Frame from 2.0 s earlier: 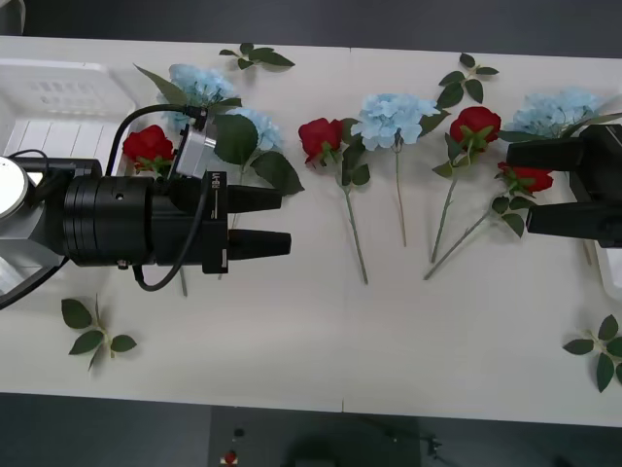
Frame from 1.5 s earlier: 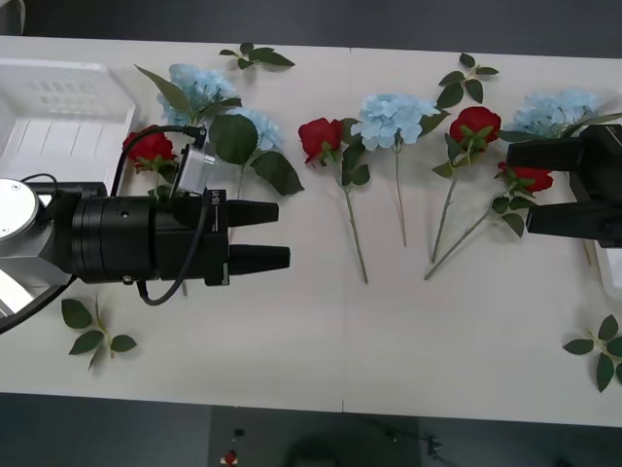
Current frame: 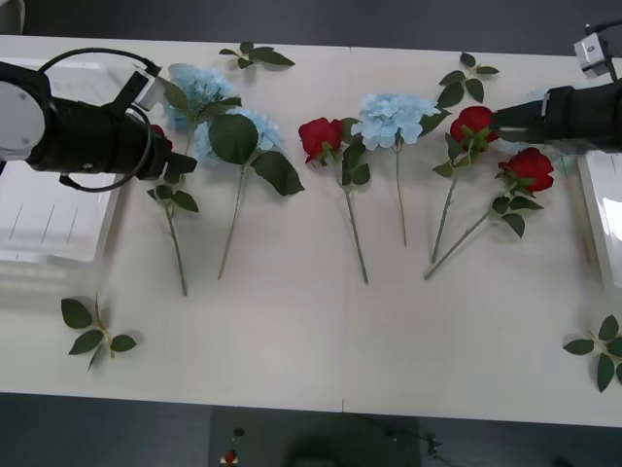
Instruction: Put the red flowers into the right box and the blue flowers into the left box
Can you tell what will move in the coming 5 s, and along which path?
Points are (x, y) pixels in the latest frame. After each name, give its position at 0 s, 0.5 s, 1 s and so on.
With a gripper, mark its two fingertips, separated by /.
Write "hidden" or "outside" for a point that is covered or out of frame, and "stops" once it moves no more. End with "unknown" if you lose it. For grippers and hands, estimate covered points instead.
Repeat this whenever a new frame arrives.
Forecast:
red rose: (163, 189) (163, 189) (163, 189) (163, 189) (164, 191) (166, 192) (168, 189) (174, 180) (205, 167) (274, 148) (331, 126)
blue hydrangea: (191, 117) (191, 117) (191, 117) (191, 117) (192, 117) (196, 118) (205, 120) stops
blue hydrangea: (561, 148) (561, 148) (561, 148) (561, 148) (560, 147) (559, 147) (555, 146) (559, 134) (561, 132) (559, 146) (558, 154)
robot's left gripper: (193, 163)/(159, 137) (167, 167)/(128, 150) (154, 179)/(113, 166) (181, 190)/(139, 184) (178, 192)/(154, 187) (173, 204)/(165, 202) (172, 192)/(172, 192) (159, 184)/(158, 184) (217, 179)/(217, 179) (293, 183)/(293, 183) (321, 139)/(321, 138)
robot's right gripper: (495, 120)/(521, 136) (542, 111)/(580, 128) (546, 129)/(594, 130) (538, 150)/(586, 153) (532, 154)/(580, 158) (547, 155)/(556, 155) (551, 154)/(551, 155) (553, 139)/(554, 140) (546, 133)/(570, 138) (528, 124)/(565, 140) (588, 111)/(599, 116)

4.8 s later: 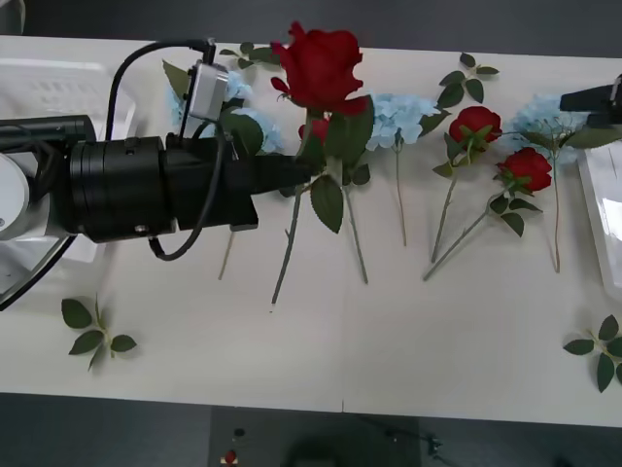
red rose: (315, 136) (355, 112) (401, 104) (450, 110) (470, 108) (466, 112) (466, 112) (466, 110) (466, 109) hidden hidden
robot's left gripper: (307, 167)/(307, 166) (349, 111)/(349, 111) (405, 144)/(405, 144) (455, 136)/(455, 136) (472, 138)/(471, 138) (469, 140)/(469, 140) (469, 140)/(469, 140) (465, 137)/(463, 136) (410, 155)/(387, 139) (306, 140)/(289, 124) (271, 148)/(244, 132)
robot's right gripper: (566, 101)/(588, 118) (602, 156)/(592, 152) (611, 203)/(582, 183) (541, 251)/(516, 227) (499, 259)/(478, 238) (454, 260)/(438, 239) (436, 240)/(429, 229) (432, 232)/(432, 231) (437, 220)/(436, 219) (537, 156)/(537, 156) outside

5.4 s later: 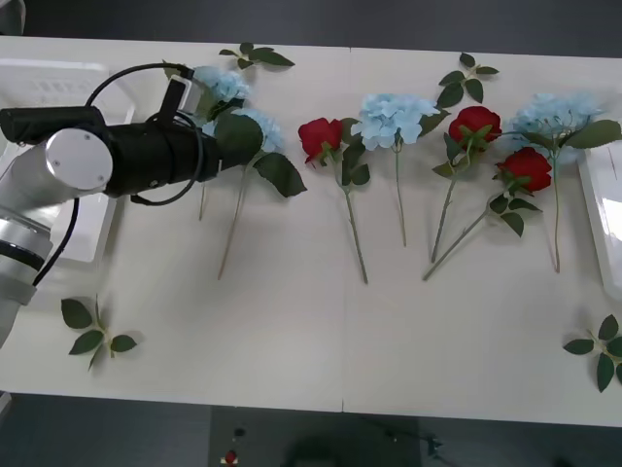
blue hydrangea: (206, 120) (206, 120) (206, 120) (206, 120) (206, 120) (206, 120) (196, 141) (183, 168) (170, 196) stops
blue hydrangea with broad leaves: (247, 171) (247, 171) (247, 171) (247, 171) (247, 171) (247, 171) (249, 179) (252, 189) (255, 198) stops
robot's left gripper: (242, 153)/(203, 134) (211, 160)/(169, 137) (212, 182)/(171, 160) (223, 174)/(184, 154) (216, 182)/(183, 168) (219, 198)/(199, 187) (210, 200)/(210, 200) (173, 236)/(173, 236) (156, 269)/(143, 265) (186, 229)/(150, 216) (202, 222)/(165, 209)
robot's right gripper: outside outside outside outside outside (553, 173)/(589, 163) (515, 160)/(553, 149) (506, 141)/(541, 149) (521, 127)/(556, 140) (534, 135)/(574, 149) (525, 132)/(570, 140)

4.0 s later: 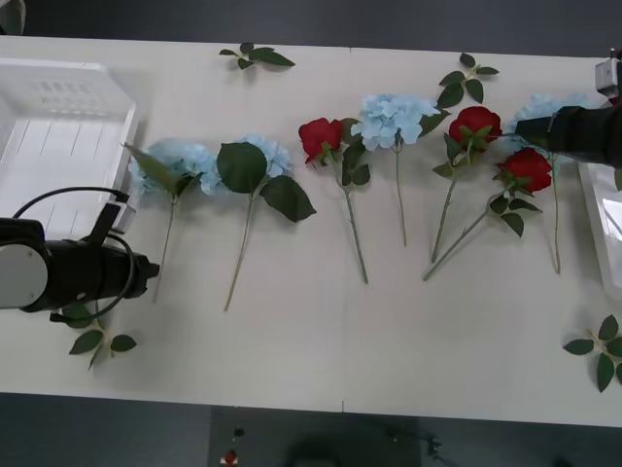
red rose: (619, 156) (619, 156) (619, 156) (619, 156) (619, 156) (618, 162) (616, 173) (616, 173) (616, 173) hidden hidden
blue hydrangea: (170, 196) (170, 196) (170, 196) (174, 196) (150, 189) (137, 156) (146, 109) (15, 54) (61, 149) (59, 147) (56, 145)
blue hydrangea: (558, 154) (556, 154) (554, 154) (555, 153) (554, 149) (556, 134) (562, 110) (566, 98) (564, 102) (483, 102) (402, 102)
robot's left gripper: (156, 269)/(143, 265) (186, 229)/(150, 216) (202, 222)/(165, 209) (183, 222)/(179, 220) (174, 215)/(173, 215) (140, 208)/(139, 208) (154, 150)/(153, 150) outside outside (94, 152)/(60, 123) (214, 238)/(198, 200)
robot's right gripper: (521, 127)/(556, 140) (534, 135)/(574, 149) (525, 132)/(570, 140) (523, 151)/(570, 158) (545, 150)/(558, 152) (549, 150)/(549, 150) (561, 112)/(561, 113) (565, 104)/(565, 104) (567, 110)/(567, 110) (504, 121)/(504, 121) (390, 123)/(390, 122)

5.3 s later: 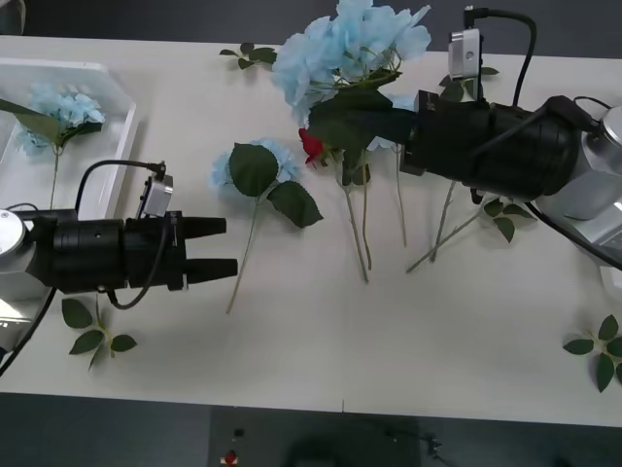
blue hydrangea: (354, 102) (338, 102) (323, 102) (316, 102) (310, 101) (243, 82) (135, 48) (39, 15) hidden hidden (51, 153)
robot's left gripper: (238, 265)/(229, 229) (285, 272)/(285, 241) (334, 239)/(325, 212) (361, 221)/(355, 208) (366, 220)/(366, 219) (320, 197)/(320, 196) (214, 147)/(214, 146) (59, 97)/(59, 97) outside outside outside
robot's right gripper: (352, 111)/(352, 111) (329, 111)/(329, 111) (323, 116)/(323, 115) (318, 116)/(318, 115) (317, 116)/(319, 114) (317, 121)/(326, 103) (317, 119)/(327, 102) (385, 118)/(403, 101) (444, 122)/(465, 161) (492, 124)/(520, 170) (524, 173)/(563, 211)

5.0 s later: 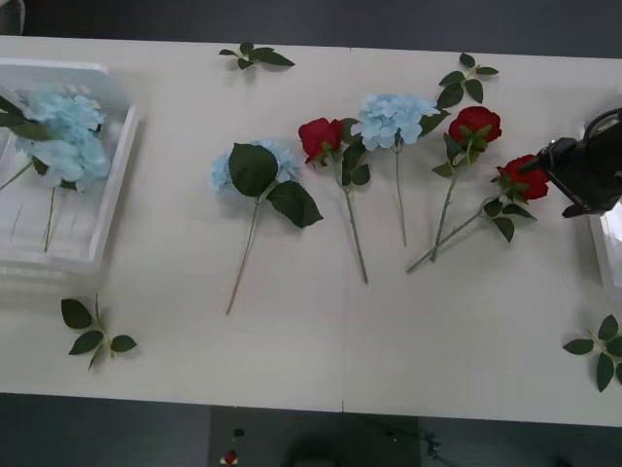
red rose: (496, 205) (496, 205) (496, 205) (496, 205) (495, 201) (539, 153) hidden hidden hidden hidden hidden
robot's left gripper: outside (100, 182)/(80, 147) (200, 203)/(170, 179) (254, 227)/(215, 204) (274, 232)/(230, 212) (278, 239)/(233, 218) (270, 252)/(230, 235) (250, 253)/(242, 250) (242, 255)/(240, 254) (254, 257)/(229, 247) (240, 253)/(239, 253)
robot's right gripper: (524, 173)/(563, 211) (484, 171)/(514, 211) (476, 182)/(501, 214) (487, 195)/(497, 206) (492, 200)/(493, 200) (520, 148)/(520, 149) outside outside outside outside outside

